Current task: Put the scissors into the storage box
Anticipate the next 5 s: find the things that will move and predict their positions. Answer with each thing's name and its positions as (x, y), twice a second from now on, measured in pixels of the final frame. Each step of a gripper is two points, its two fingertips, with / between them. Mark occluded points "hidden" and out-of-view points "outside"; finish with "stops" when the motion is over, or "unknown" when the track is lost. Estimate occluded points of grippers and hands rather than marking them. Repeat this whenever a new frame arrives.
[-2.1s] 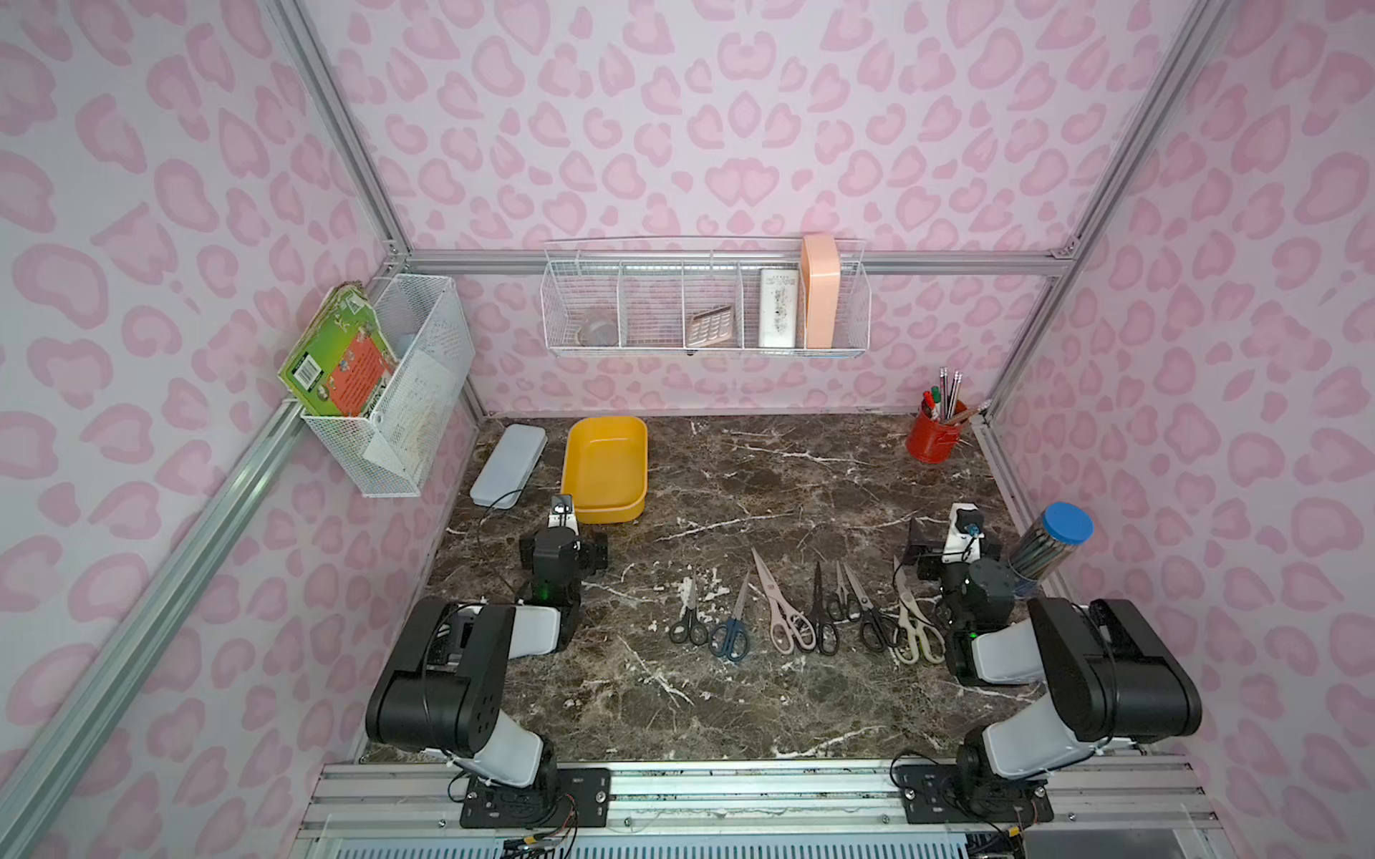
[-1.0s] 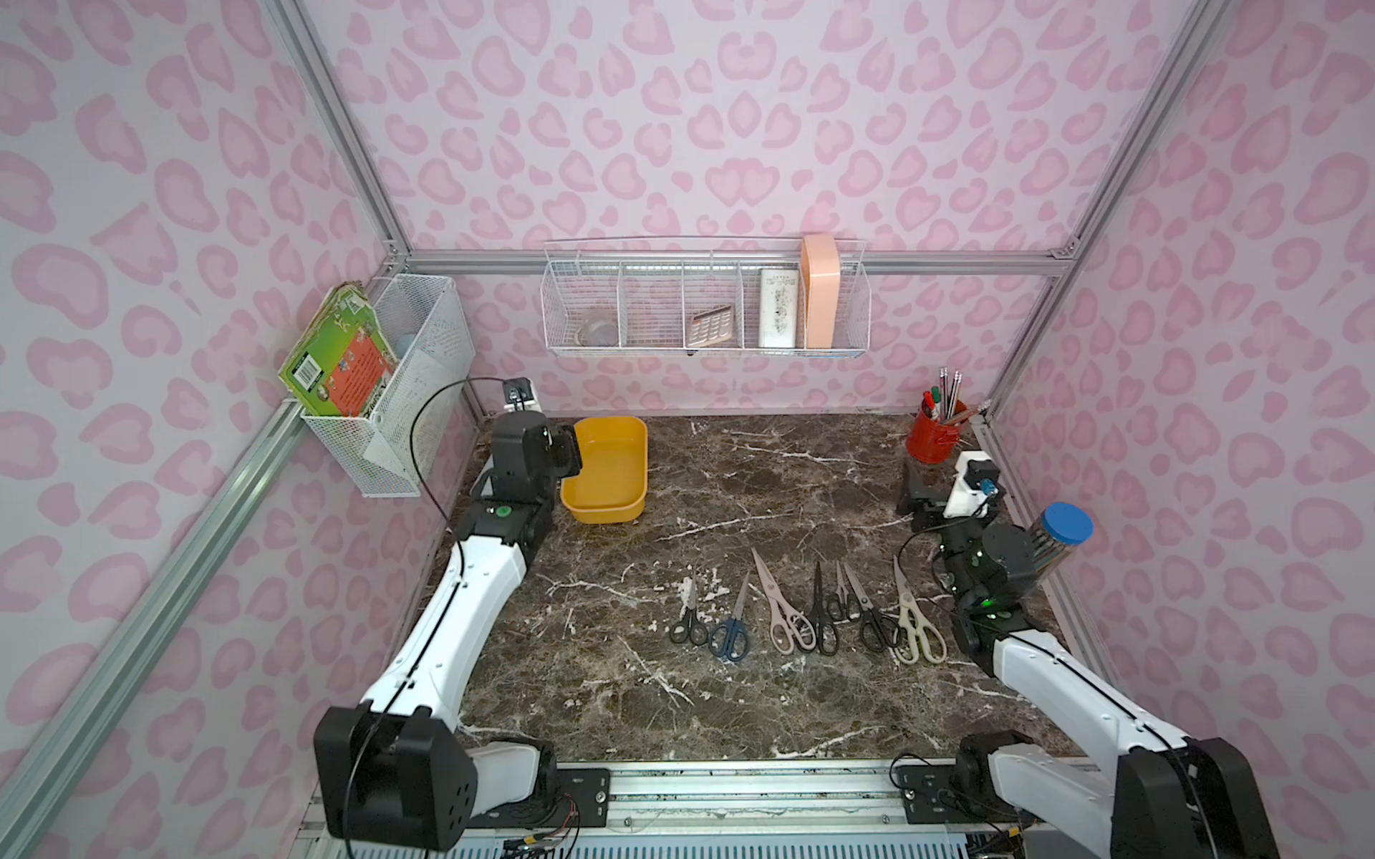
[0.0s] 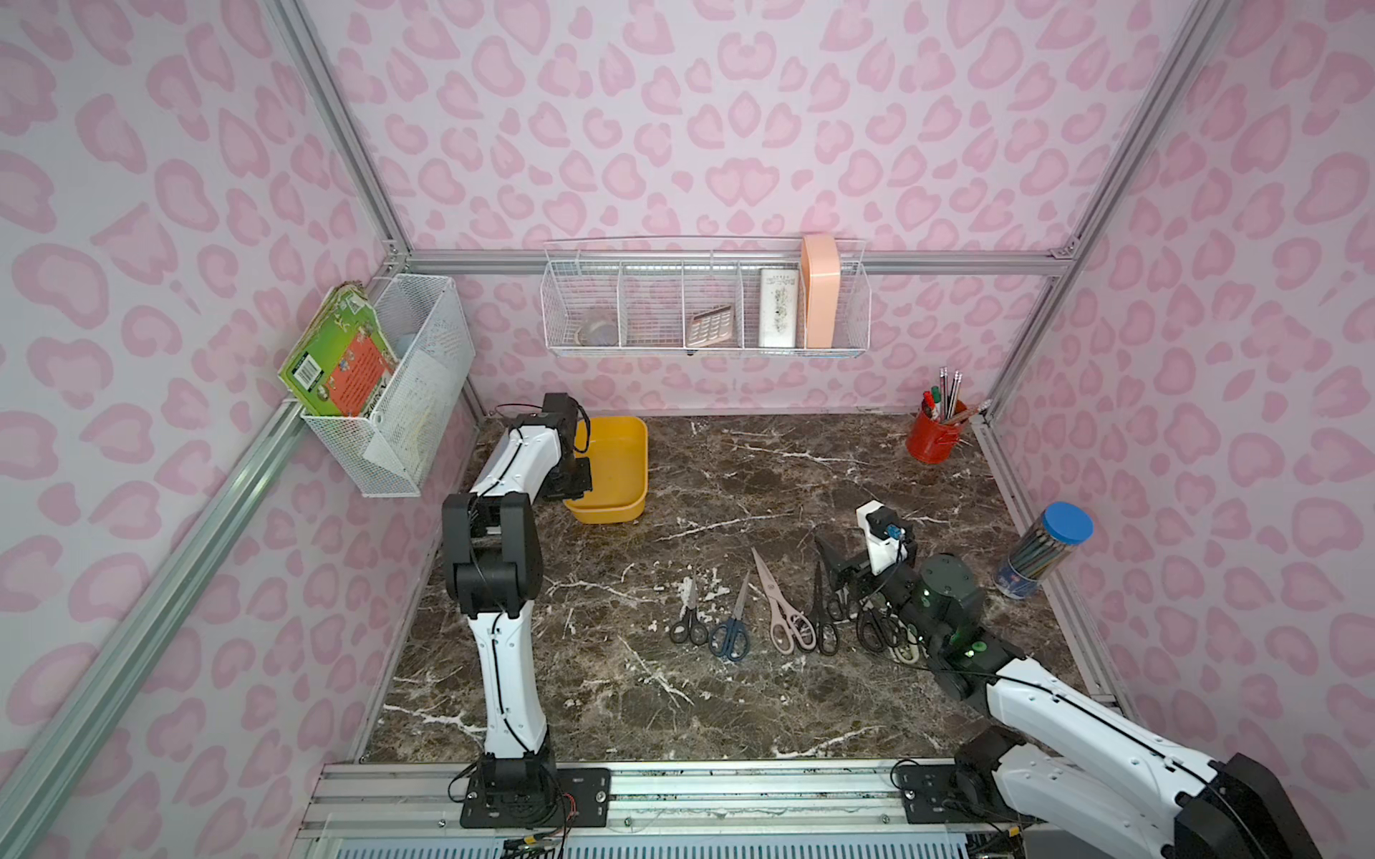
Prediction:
yellow storage box: (606, 468) (605, 510) (614, 577) (619, 584) (604, 582) stops
small black-handled scissors: (687, 616) (687, 616) (687, 616) (687, 616) (687, 616) (687, 616) (687, 616) (687, 616) (687, 616) (687, 616) (692, 588)
left gripper: (563, 496)/(576, 494) (559, 539)/(572, 537) (565, 618)/(578, 615) (568, 624)/(581, 621) (555, 622)/(573, 619) (583, 606)/(611, 603) (678, 627)/(710, 629) (675, 631)/(704, 633) (677, 629)/(700, 631) (679, 629)/(700, 631) (683, 603)/(705, 606)
right gripper: (819, 541)/(879, 526) (819, 551)/(879, 537) (825, 585)/(877, 566) (844, 599)/(896, 571) (836, 600)/(889, 576) (817, 613)/(865, 594) (804, 624)/(847, 600) (813, 621)/(859, 593) (818, 617)/(868, 587) (821, 612)/(872, 578) (823, 612)/(874, 576)

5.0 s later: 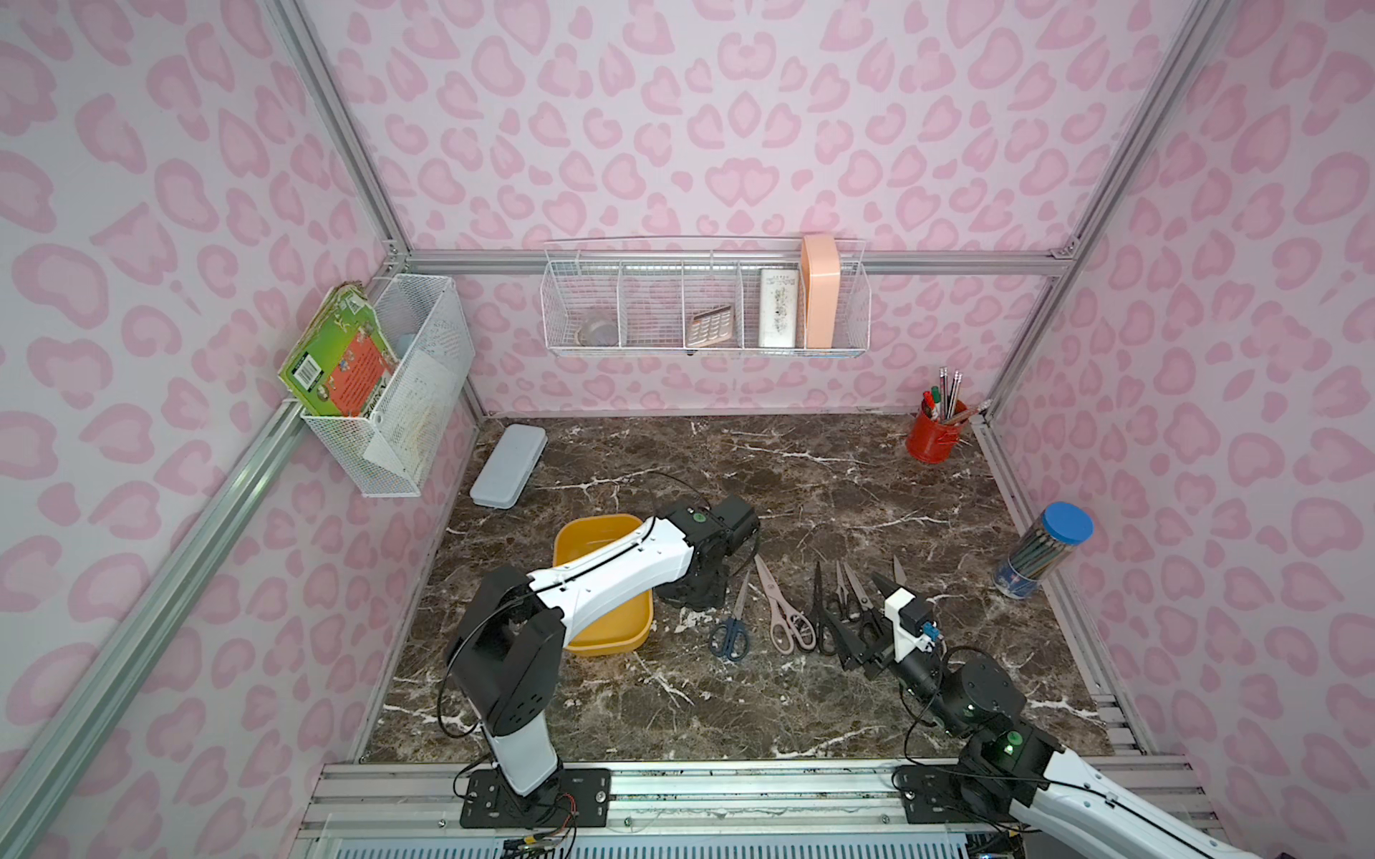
yellow storage box: (604, 582) (616, 575) (629, 568) stops
small black-handled scissors: (692, 588) (673, 581) (655, 573) hidden hidden hidden (651, 569) stops
blue-handled scissors: (733, 625) (733, 625) (733, 625) (733, 625) (733, 625) (733, 625) (733, 625) (730, 622) (726, 618) (636, 565) (617, 573)
left gripper: (683, 603)/(705, 606) (664, 596)/(686, 598) (644, 588)/(668, 590) (653, 592)/(680, 594) (668, 600)/(700, 602) (685, 610)/(719, 613) (707, 633)/(738, 637) (711, 635)/(738, 639) (711, 631)/(735, 636) (627, 576)/(649, 578) (608, 586)/(630, 588)
right gripper: (823, 612)/(874, 576) (826, 611)/(877, 574) (829, 610)/(880, 572) (824, 613)/(874, 577) (817, 616)/(864, 585) (810, 620)/(855, 592) (801, 626)/(842, 598) (800, 627)/(841, 597) (801, 627)/(842, 595) stops

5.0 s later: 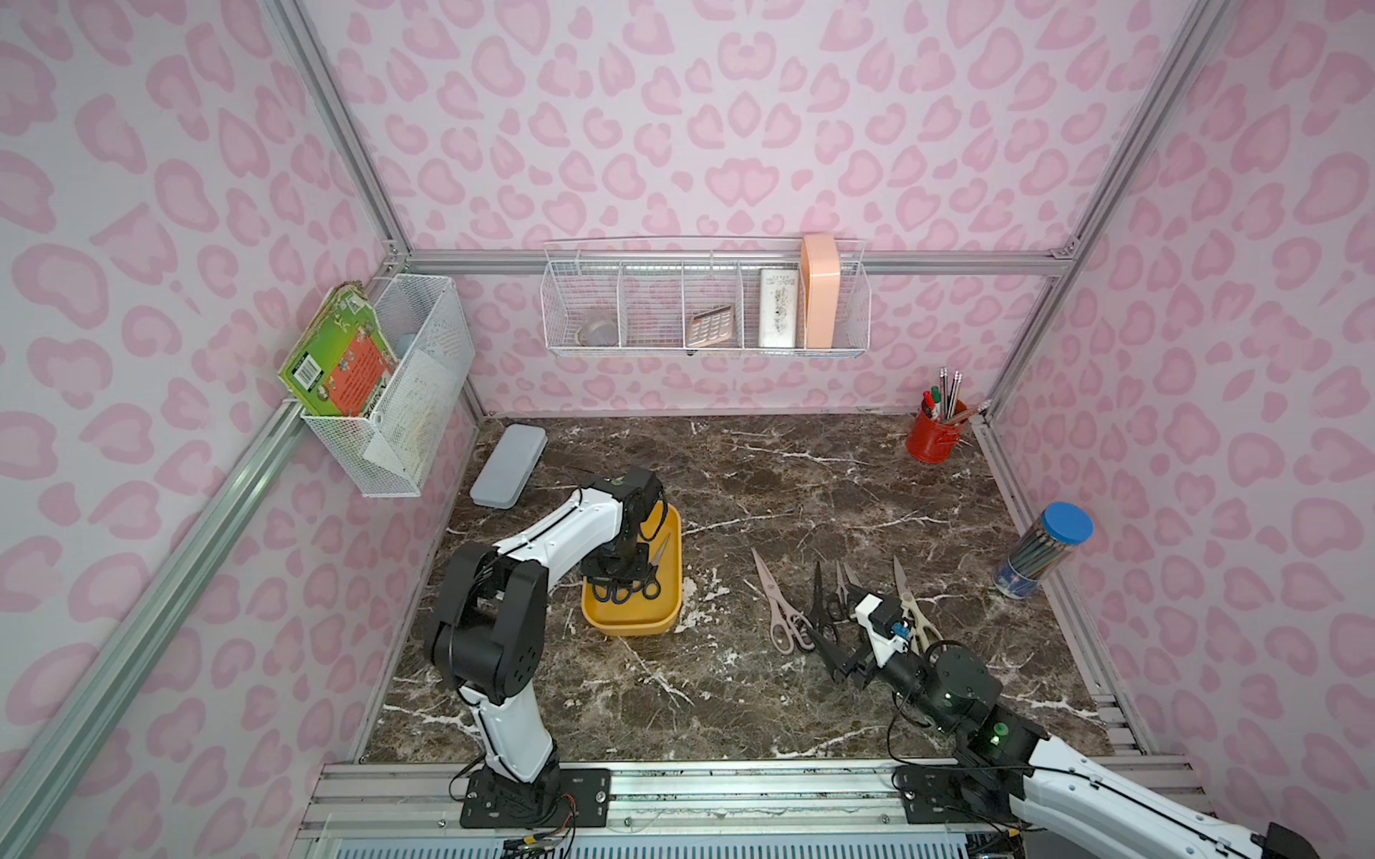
yellow storage box: (634, 567) (632, 565) (632, 565) (632, 565) (635, 564) (645, 560) (651, 567) (651, 576) (653, 586) stops
small black-handled scissors: (651, 569) (651, 569) (651, 569) (651, 569) (655, 568) (666, 565) (670, 571) (668, 578) (672, 590) stops
blue-handled scissors: (617, 573) (619, 569) (619, 570) (619, 576) (622, 575) (632, 573) (638, 580) (636, 586) (638, 599) stops
left gripper: (608, 586)/(629, 588) (610, 582)/(634, 584) (602, 573)/(636, 576) (584, 578)/(617, 579) (575, 595)/(599, 593) (593, 595)/(608, 593) (599, 603)/(614, 601) (597, 614)/(612, 612) (599, 625)/(614, 623) stops
right gripper: (806, 623)/(851, 588) (810, 623)/(857, 586) (811, 622)/(860, 585) (804, 601)/(846, 577) (796, 587)/(825, 588) (797, 625)/(814, 640) (797, 627)/(812, 638) (797, 623)/(810, 631) (802, 616)/(815, 628) (800, 618)/(813, 629) (779, 613)/(791, 624)

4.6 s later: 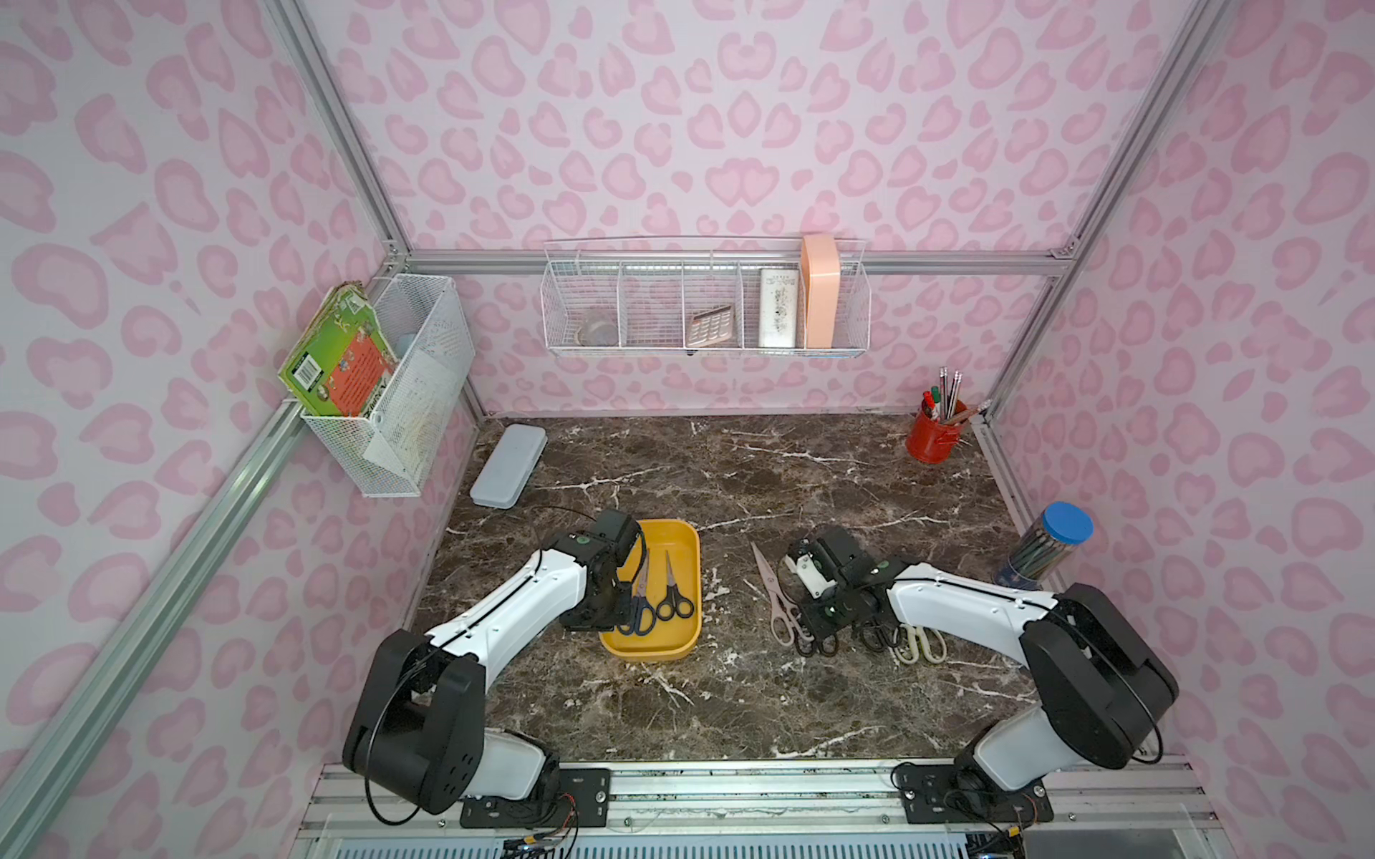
pink scissors: (782, 603) (755, 595) (728, 586) (700, 578) (689, 571) (682, 577) (675, 587) stops
left gripper: (599, 627)/(614, 625) (600, 627)/(615, 625) (601, 627)/(616, 625) (602, 627)/(617, 625) (618, 618)/(635, 617) (611, 623)/(634, 620) (601, 630)/(630, 626) (595, 636)/(627, 631) (681, 659)/(712, 630) (733, 678)/(771, 641) (738, 681)/(778, 641)
right gripper: (799, 618)/(812, 629) (774, 611)/(786, 623) (749, 604)/(761, 616) (724, 597)/(735, 610) (714, 590)/(724, 603) (706, 595)/(717, 606) (694, 598)/(709, 609) (679, 595)/(700, 608) (777, 603)/(797, 618) (810, 621)/(831, 637) (803, 637)/(823, 648)

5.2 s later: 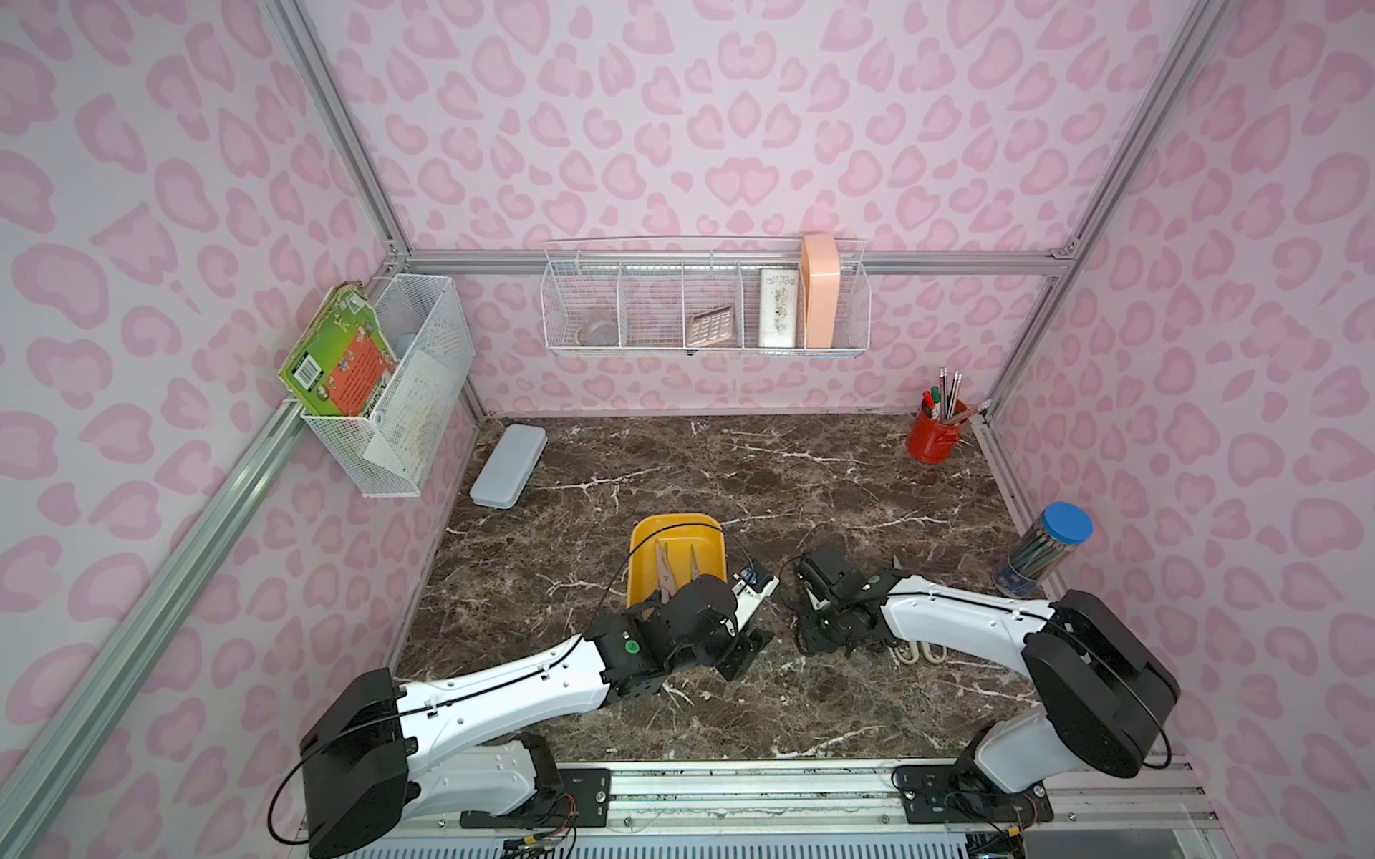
all-black scissors: (812, 616) (810, 614) (793, 576) (703, 581) stops
small dark-handled scissors: hidden hidden (842, 599) (842, 599) (842, 599) (842, 599) (842, 599) (842, 599) (842, 599) (838, 595) (813, 597)
left gripper: (733, 679)/(771, 636) (722, 674)/(754, 627) (649, 653)/(685, 610) (554, 637)/(624, 621) (543, 622)/(622, 613) (553, 607)/(633, 600) (611, 602)/(677, 592) (677, 627)/(723, 605) (743, 652)/(769, 618) (756, 656)/(778, 616) (736, 650)/(757, 608)
right gripper: (801, 640)/(821, 649) (801, 640)/(816, 646) (784, 599)/(797, 608) (704, 597)/(718, 610) (703, 579)/(717, 597) (723, 557)/(736, 580) (777, 552)/(790, 578) (802, 577)/(817, 596) (826, 601)/(843, 615) (829, 601)/(843, 613) (805, 602)/(818, 612)

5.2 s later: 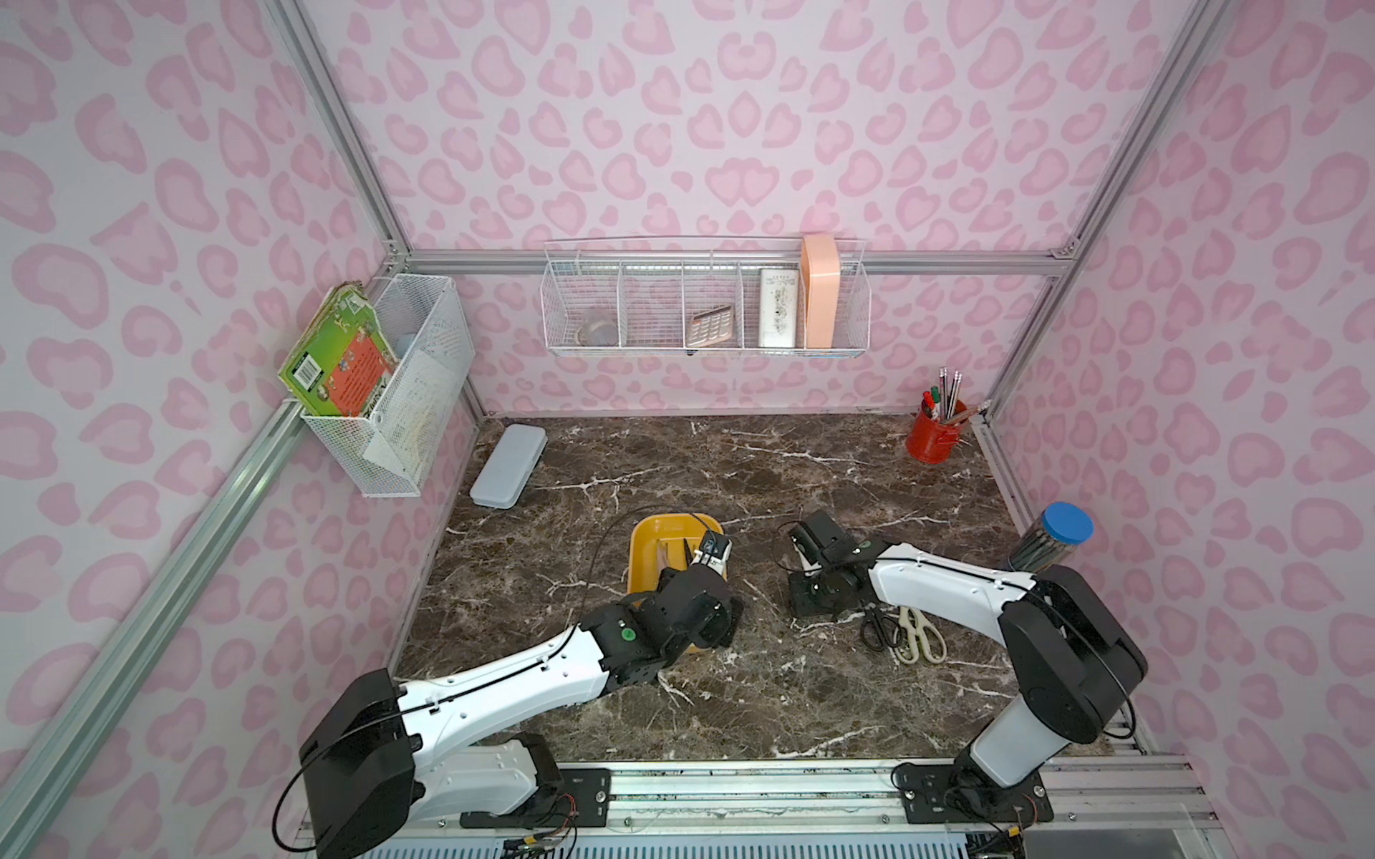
small dark-handled scissors: (797, 599) (780, 606) (780, 604) (781, 601) (760, 595) (707, 586) (686, 588) (689, 592) hidden hidden hidden
left gripper: (722, 646)/(743, 603) (690, 642)/(718, 599) (697, 644)/(722, 601) (699, 643)/(723, 598) (662, 635)/(699, 600) (565, 616)/(636, 608) (543, 612)/(622, 609) (542, 607)/(621, 601) (708, 638)/(744, 606) (769, 657)/(800, 621) (768, 663)/(801, 627)
right gripper: (791, 603)/(804, 614) (795, 593)/(810, 608) (790, 603)/(803, 616) (789, 603)/(802, 615) (770, 600)/(783, 610) (725, 590)/(737, 601) (688, 578)/(703, 596) (698, 563)/(713, 588) (838, 579)/(854, 602) (862, 624)/(883, 638) (854, 630)/(872, 641)

